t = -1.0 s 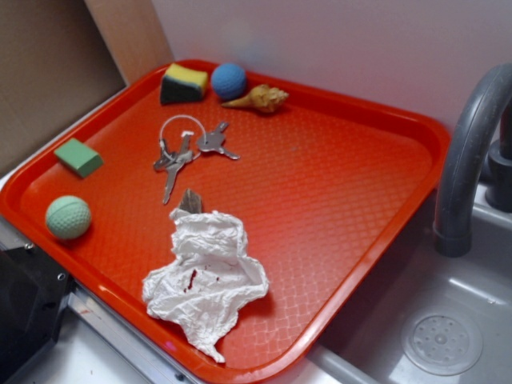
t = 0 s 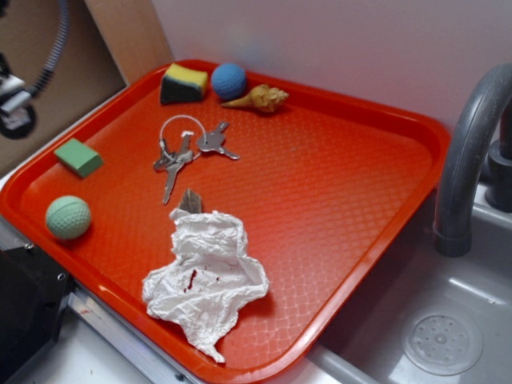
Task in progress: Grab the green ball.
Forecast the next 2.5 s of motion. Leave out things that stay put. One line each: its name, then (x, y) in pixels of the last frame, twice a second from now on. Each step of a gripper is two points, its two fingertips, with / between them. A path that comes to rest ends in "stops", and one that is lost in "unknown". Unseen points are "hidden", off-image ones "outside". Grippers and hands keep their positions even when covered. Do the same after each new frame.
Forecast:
green dimpled ball: (68, 218) (68, 218) (68, 218) (64, 208) (30, 162) (22, 50)
black robot gripper: (19, 133)/(0, 88) (50, 186)/(5, 139) (86, 238)/(28, 196) (88, 233)/(42, 199) (50, 174)/(14, 148) (34, 48)/(6, 36)

